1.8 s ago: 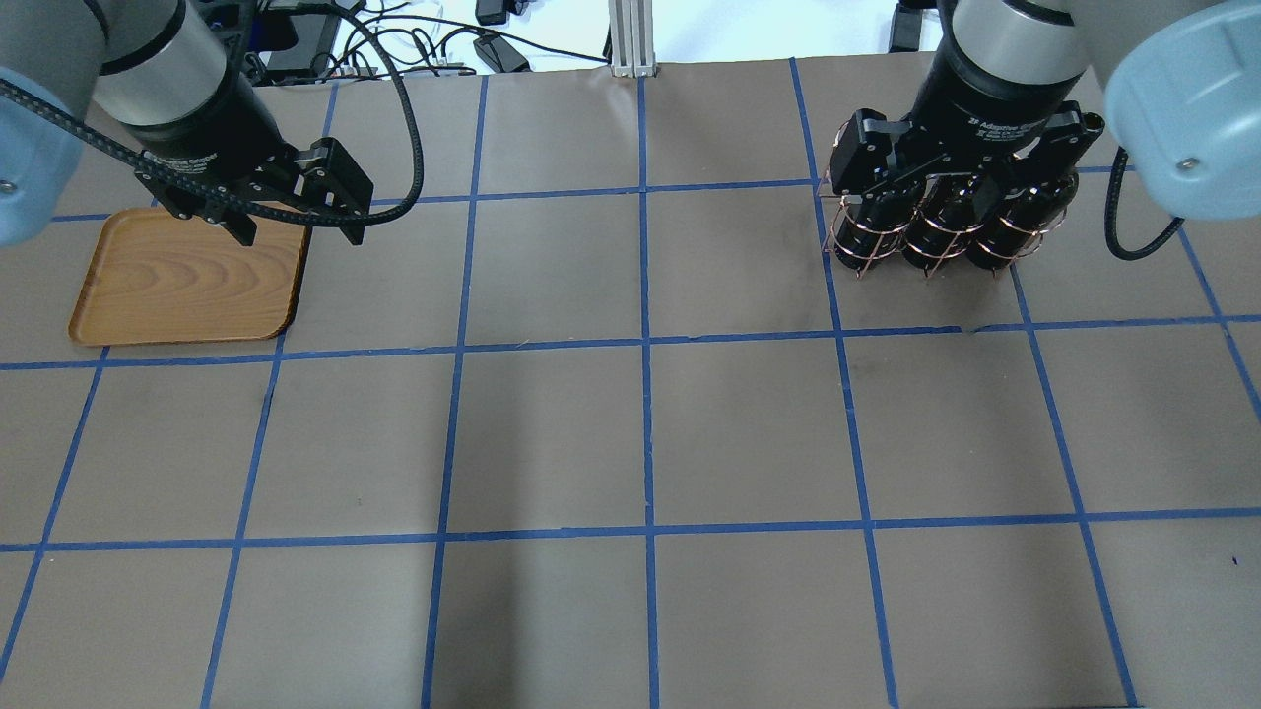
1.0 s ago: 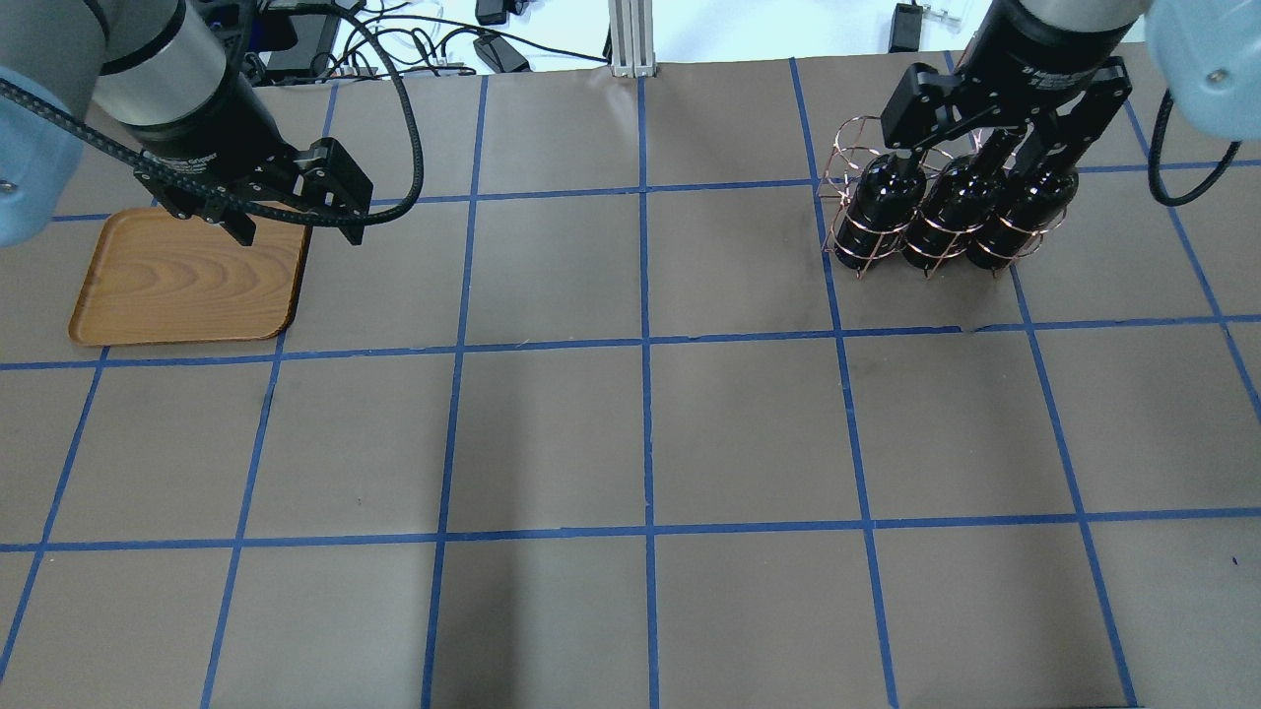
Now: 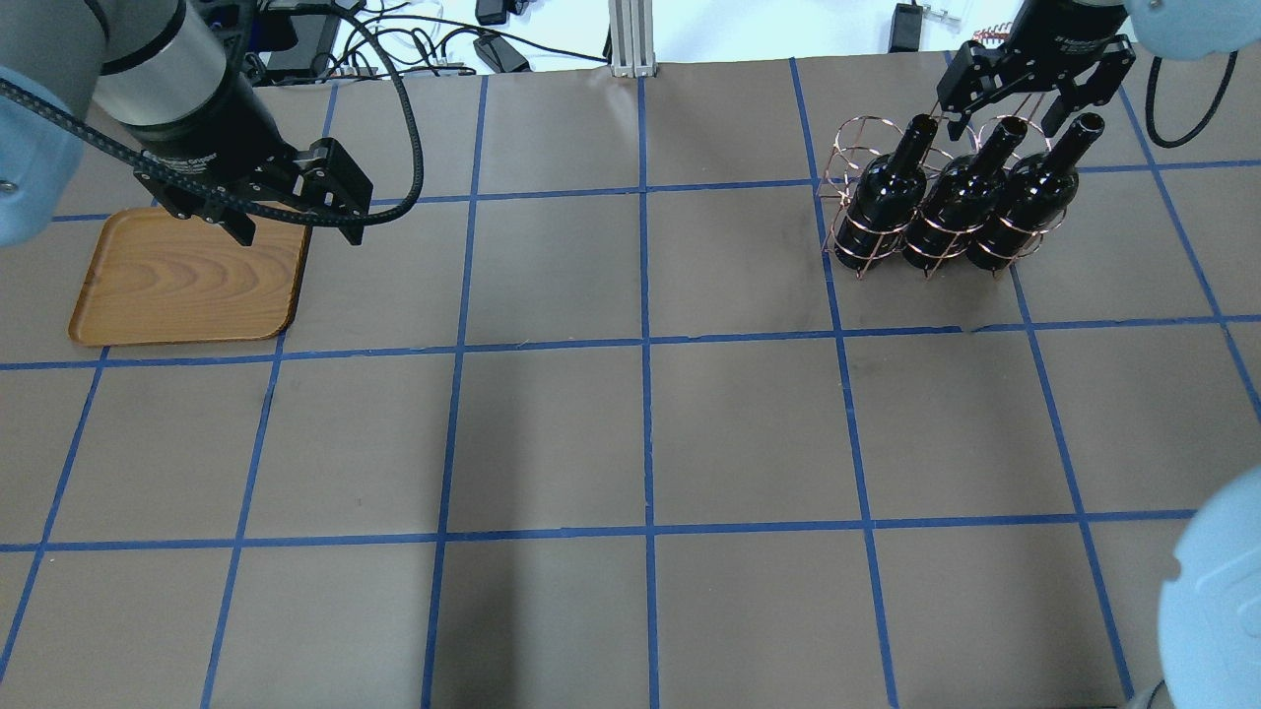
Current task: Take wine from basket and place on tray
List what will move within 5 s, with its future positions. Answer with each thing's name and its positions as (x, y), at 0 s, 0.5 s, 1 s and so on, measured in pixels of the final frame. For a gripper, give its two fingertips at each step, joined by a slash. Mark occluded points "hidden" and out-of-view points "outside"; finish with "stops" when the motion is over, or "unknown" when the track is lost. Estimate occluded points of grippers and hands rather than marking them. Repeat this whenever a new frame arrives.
dark wine bottle: (959, 201) (959, 201) (959, 201) (965, 193) (988, 164) (999, 208) (886, 321) (772, 378) hidden (469, 463) (459, 470)
robot's left gripper: (254, 237)/(354, 235) (254, 237)/(354, 236) (255, 238)/(355, 236) (255, 238)/(354, 237) (255, 237)/(355, 236) (242, 236)/(342, 233) (232, 238)/(332, 232) (202, 236)/(302, 229) (114, 238)/(211, 236) (58, 248)/(153, 247) (49, 248)/(144, 247)
robot's right gripper: (961, 130)/(1050, 127) (954, 146)/(1036, 143) (969, 153)/(1011, 152) (984, 140)/(1015, 139) (1022, 101)/(1057, 100) (1049, 138)/(1091, 139) (893, 274)/(934, 281) (678, 355)/(713, 365) (534, 421)/(566, 434) (441, 447)/(472, 461) (401, 456)/(431, 470)

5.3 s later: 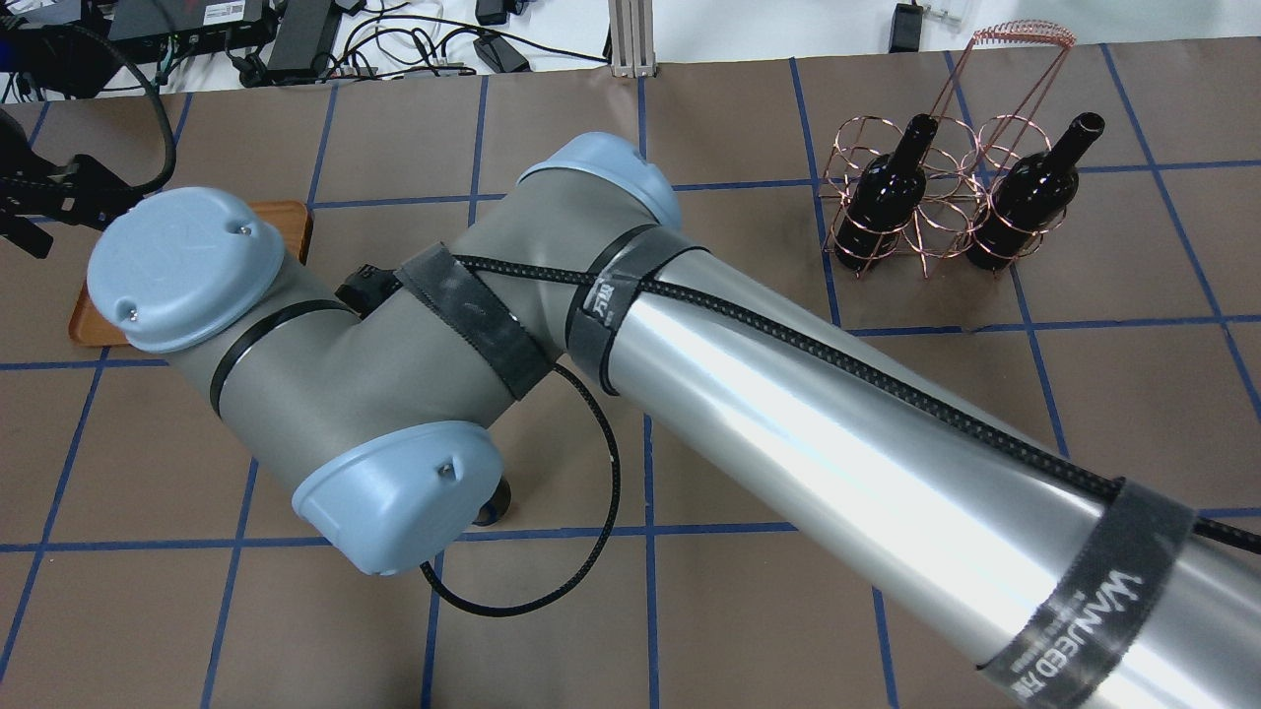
robot's left gripper: (49, 248)/(144, 247) (50, 248)/(144, 247) (54, 248)/(148, 247) (59, 248)/(153, 247) (84, 241)/(176, 241) (169, 233)/(264, 226) (297, 293)/(397, 285) (328, 392)/(425, 386) (347, 432)/(440, 428) (361, 455)/(446, 452) (376, 460)/(434, 458)
robot's right gripper: (400, 460)/(429, 474) (388, 468)/(417, 483) (388, 470)/(419, 485) (353, 444)/(439, 480) (423, 377)/(529, 404) (646, 251)/(766, 259) (847, 238)/(977, 227) (875, 249)/(1005, 239) stops

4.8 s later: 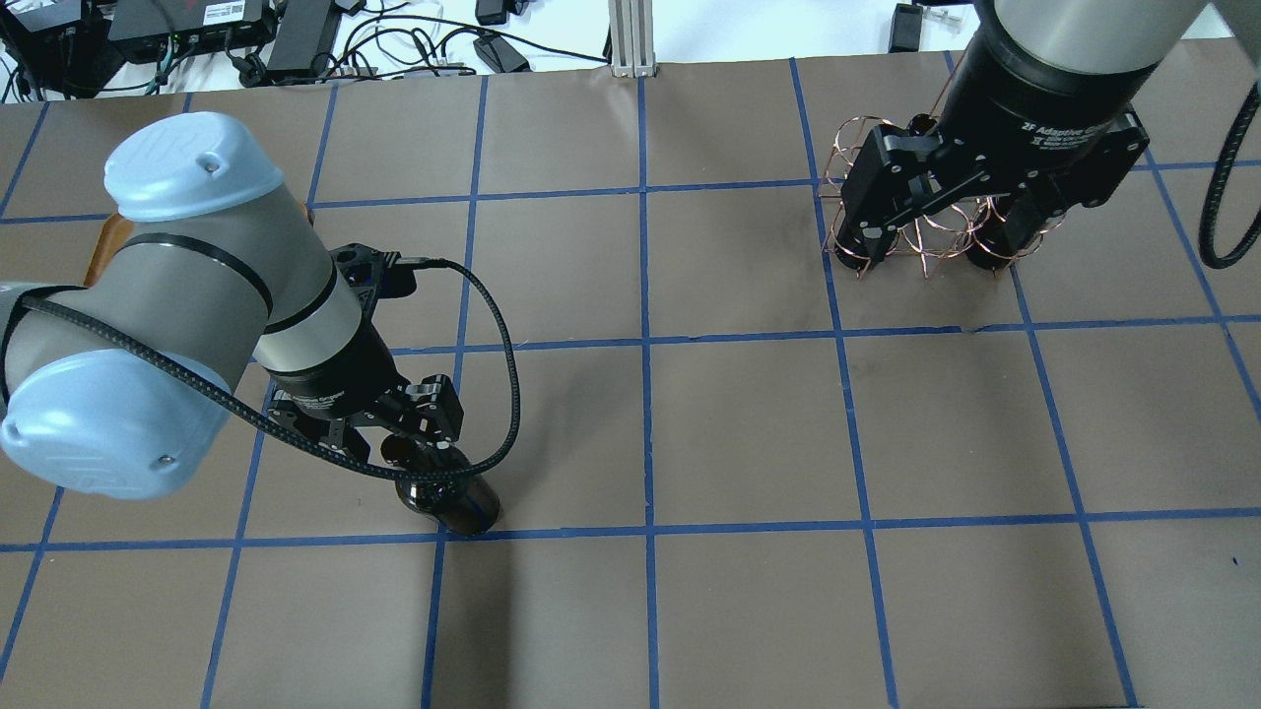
dark wine bottle: (443, 486) (443, 486) (439, 474) (391, 377) (287, 270) (194, 230) (140, 231) (133, 233) (144, 234) stops
robot's left gripper: (369, 458)/(440, 456) (380, 462)/(430, 460) (388, 454)/(421, 452) (333, 351)/(368, 350) (209, 226)/(242, 227) (104, 177)/(133, 180) (39, 186)/(66, 190) (44, 188)/(70, 192) (44, 191)/(74, 196) outside/(63, 187) (4, 158)/(94, 160)

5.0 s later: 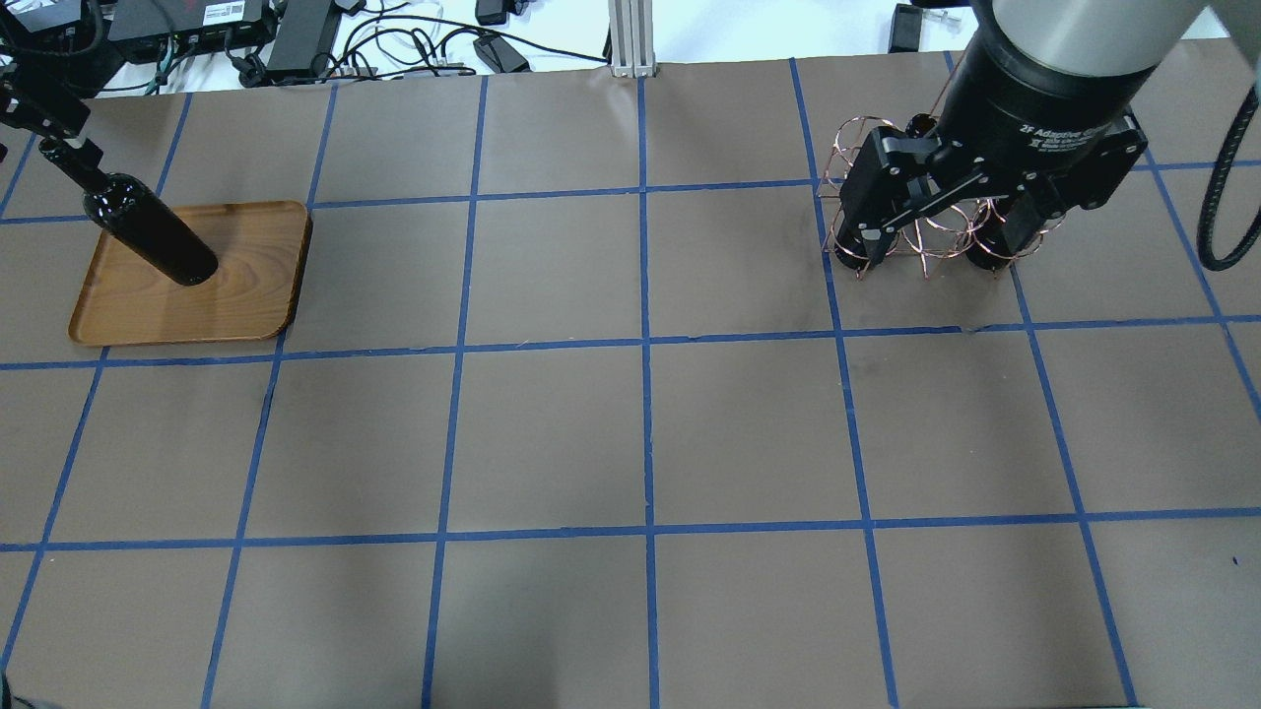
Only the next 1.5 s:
robot's left gripper: (1, 158)/(90, 160) (98, 165)/(203, 157) (192, 219)/(298, 214) (230, 253)/(335, 249)

